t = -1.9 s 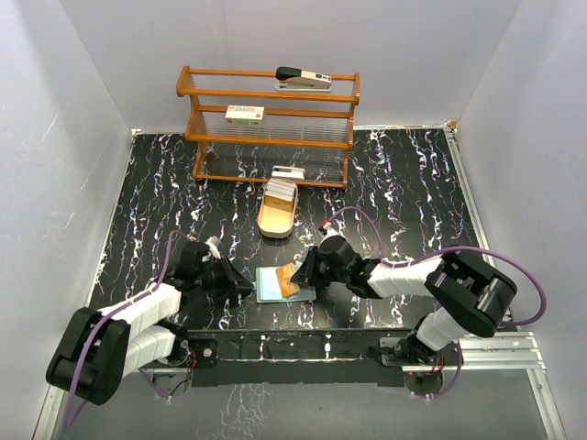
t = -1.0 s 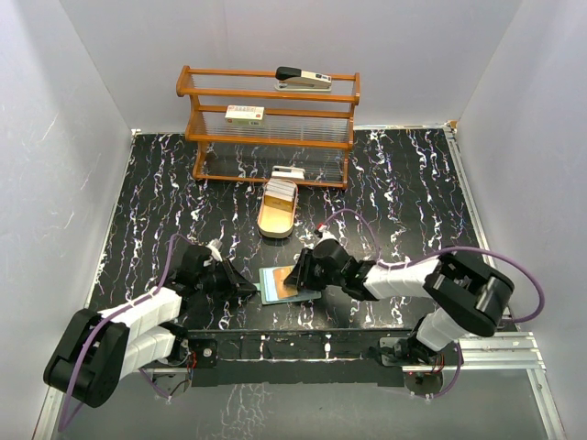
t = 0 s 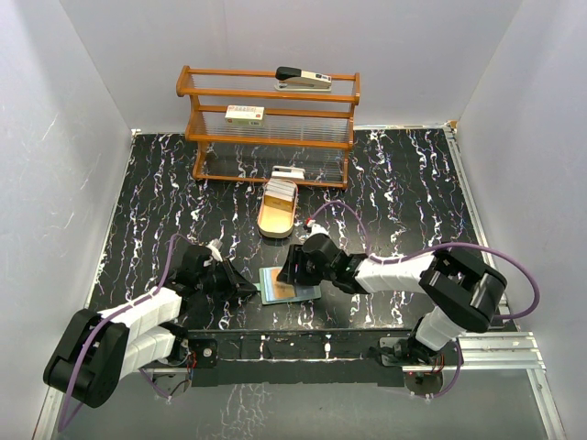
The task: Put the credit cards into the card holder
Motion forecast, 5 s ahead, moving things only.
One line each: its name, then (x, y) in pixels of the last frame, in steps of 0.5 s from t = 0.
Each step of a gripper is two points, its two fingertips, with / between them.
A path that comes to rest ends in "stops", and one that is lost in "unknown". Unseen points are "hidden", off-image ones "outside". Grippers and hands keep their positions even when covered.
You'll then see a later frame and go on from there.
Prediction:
robot's left gripper: (253, 290)/(255, 288) (254, 289)/(256, 288) (255, 288)/(257, 287) (243, 282)/(253, 276) (239, 275)/(250, 269) (238, 273)/(250, 268) (238, 273)/(250, 268) (238, 273)/(250, 268) (238, 273)/(250, 268) (238, 273)/(250, 267) (246, 269)/(256, 262)
robot's right gripper: (278, 278)/(291, 279) (274, 281)/(286, 282) (276, 283)/(288, 282) (272, 239)/(288, 232) (275, 206)/(290, 195) (275, 205)/(287, 191) (282, 201)/(291, 191) (283, 199)/(289, 192) (284, 196)/(287, 192) (285, 193)/(287, 190) (291, 203)/(293, 202)

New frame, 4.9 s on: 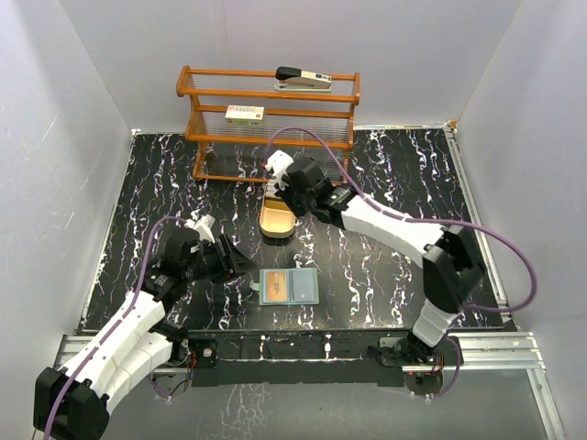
robot's right gripper: (289, 202)/(290, 201) (304, 205)/(314, 201) (287, 204)/(303, 191) (284, 202)/(297, 186) (285, 199)/(291, 191) (285, 198)/(290, 192) (286, 195)/(289, 191) (286, 192)/(288, 190) (283, 198)/(284, 196) (284, 211)/(285, 210) (283, 212)/(284, 210)

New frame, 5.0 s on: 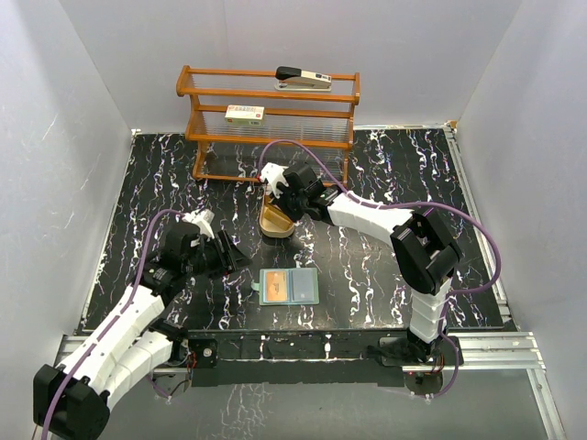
orange credit card with black stripe: (278, 212) (279, 211) (279, 210) (284, 208) (311, 196) (332, 200) (335, 204) stops
orange credit card with black stripe: hidden hidden hidden hidden (278, 214) (278, 214) (278, 214) (278, 214) (278, 214) (278, 214) (291, 216)
robot's left gripper: (240, 266)/(252, 261) (242, 266)/(253, 261) (242, 267)/(253, 262) (242, 268)/(253, 262) (251, 264)/(261, 260) (267, 246)/(278, 244) (260, 246)/(272, 244) (252, 250)/(265, 247) (250, 251)/(263, 249) (249, 251)/(263, 249) (253, 258)/(265, 256)
robot's right gripper: (283, 212)/(284, 210) (282, 214)/(283, 213) (282, 216)/(284, 214) (283, 217)/(284, 216) (297, 204)/(298, 203) (353, 198)/(355, 197) (363, 203)/(364, 201) (357, 198)/(358, 196) (351, 198)/(352, 196) (348, 198)/(349, 196) (346, 210)/(346, 208)

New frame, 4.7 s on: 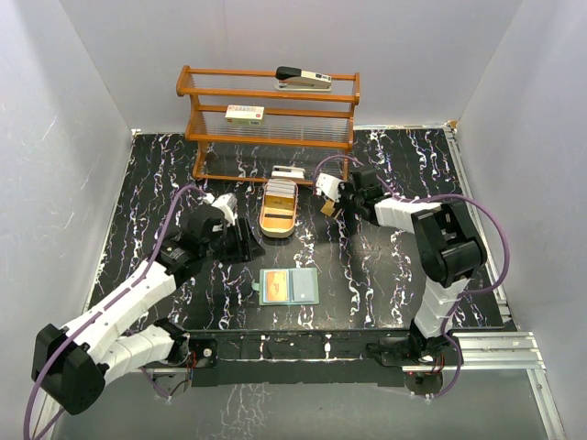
orange credit card with black stripe: (334, 206) (338, 205) (342, 204) (350, 206) (351, 217) (341, 224) (339, 229) (339, 232) (336, 237) (340, 237) (341, 237)
orange credit card with black stripe: (278, 214) (296, 217) (315, 219) (330, 222) (328, 222) (325, 223) (323, 225) stops
robot's left gripper: (250, 253)/(264, 251) (255, 260)/(266, 258) (283, 247)/(285, 247) (307, 222)/(308, 222) (311, 224)/(312, 224) stops
robot's right gripper: (347, 200)/(348, 198) (343, 215)/(344, 213) (335, 208)/(336, 207) (354, 207)/(356, 207) (353, 223)/(354, 224) (345, 229)/(346, 230) (339, 238)/(341, 239) (339, 240)/(340, 240) (336, 243)/(337, 244) (343, 244)/(344, 245) (342, 244)/(343, 245)

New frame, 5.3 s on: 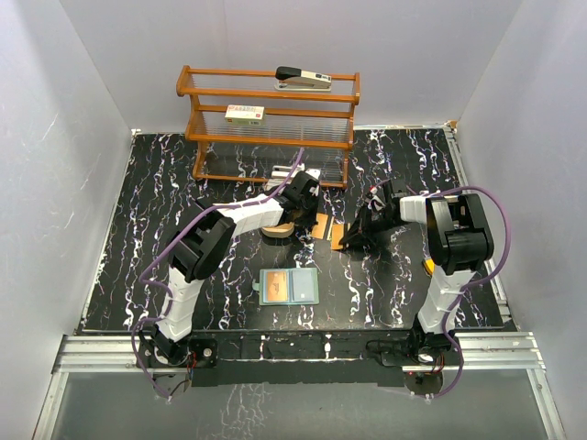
orange credit card with black stripe: (339, 236) (337, 239) (337, 239) (336, 238) (335, 238) (335, 238) (339, 227) (343, 216) (342, 212) (340, 218) (338, 224)
robot's left gripper: (313, 223)/(315, 223) (312, 223)/(315, 223) (309, 221)/(316, 223) (309, 221)/(321, 222) (313, 221)/(324, 222) (313, 222)/(324, 223) (311, 228)/(322, 229) (322, 212)/(333, 211) (331, 219)/(334, 217) (330, 226)/(331, 226) (324, 233)/(327, 231)
robot's right gripper: (340, 243)/(341, 244) (336, 247)/(337, 248) (336, 247)/(337, 248) (336, 246)/(337, 247) (335, 246)/(336, 247) (334, 246)/(335, 247) (339, 236)/(341, 237) (340, 223)/(341, 223) (338, 221)/(339, 221) (339, 216)/(342, 217) (345, 207)/(346, 208)

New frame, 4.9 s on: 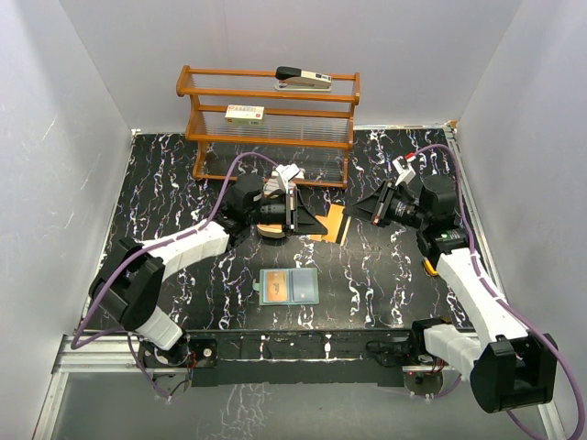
orange credit card with black stripe: (337, 225) (346, 224) (350, 221) (342, 228) (348, 227) (341, 236) (349, 231) (353, 230) (353, 231) (354, 233) (349, 240)
orange credit card with black stripe: (321, 229) (321, 229) (321, 229) (319, 230) (322, 230) (322, 233) (325, 234) (327, 235) stops
robot's left gripper: (327, 231)/(327, 231) (308, 226)/(310, 226) (304, 228)/(305, 228) (308, 226)/(310, 226) (311, 229)/(312, 229) (312, 230)/(313, 230) (314, 232)/(315, 232) (317, 234)/(318, 234) stops
robot's right gripper: (344, 208)/(345, 209) (356, 209)/(357, 209) (358, 210)/(360, 210) (349, 220)/(350, 220) (357, 216)/(358, 217) (353, 226)/(355, 227) (358, 219)/(360, 220) (364, 217)/(365, 217) (347, 224)/(349, 225) (361, 220)/(363, 221) (357, 228)/(359, 229)

